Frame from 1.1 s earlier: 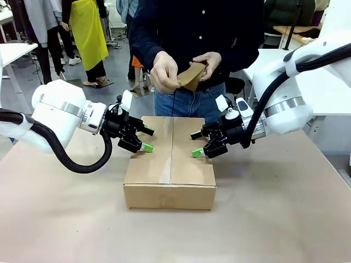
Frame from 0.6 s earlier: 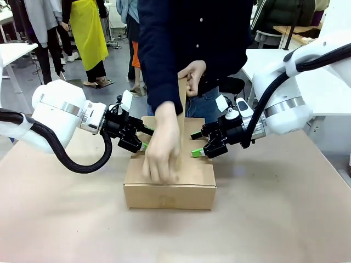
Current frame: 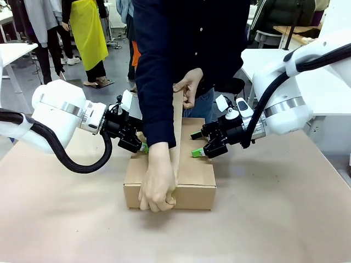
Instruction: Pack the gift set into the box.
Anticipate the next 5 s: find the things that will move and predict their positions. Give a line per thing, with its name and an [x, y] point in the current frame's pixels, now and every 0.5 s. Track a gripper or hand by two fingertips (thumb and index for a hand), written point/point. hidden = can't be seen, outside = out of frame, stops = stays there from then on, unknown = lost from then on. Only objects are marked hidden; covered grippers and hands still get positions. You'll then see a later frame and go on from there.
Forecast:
brown packing tape strip: [172, 144] [172, 146] [171, 146] [171, 148] [171, 151] [171, 154] stops
hand on the left: [175, 203]/[170, 208] [194, 197]/[175, 200] [194, 177]/[175, 205] [193, 145]/[177, 175] [193, 119]/[179, 148] [193, 115]/[179, 143] [193, 113]/[180, 134] [182, 112]/[175, 124] [161, 115]/[155, 123] outside outside
hand on the right: [174, 89]/[183, 106] [172, 91]/[183, 106] [171, 93]/[182, 108] [172, 98]/[182, 112] [173, 91]/[180, 107] [175, 96]/[179, 110] [176, 100]/[180, 109] [183, 106]/[188, 113] [199, 115]/[203, 122] outside [210, 124]/[216, 129]
robot's left gripper: [153, 150]/[154, 134] [153, 150]/[154, 134] [153, 150]/[154, 134] [153, 150]/[154, 134] [153, 151]/[154, 134] [153, 151]/[154, 134] [153, 151]/[154, 134] [153, 151]/[154, 134] [153, 150]/[154, 134] [154, 144]/[157, 125] [93, 130]/[104, 100]
robot's right gripper: [192, 139]/[193, 153] [192, 139]/[193, 153] [192, 139]/[193, 153] [192, 139]/[193, 153] [192, 139]/[193, 154] [192, 139]/[193, 154] [192, 139]/[193, 154] [192, 139]/[193, 154] [192, 139]/[193, 154] [183, 138]/[187, 154] [243, 101]/[253, 122]

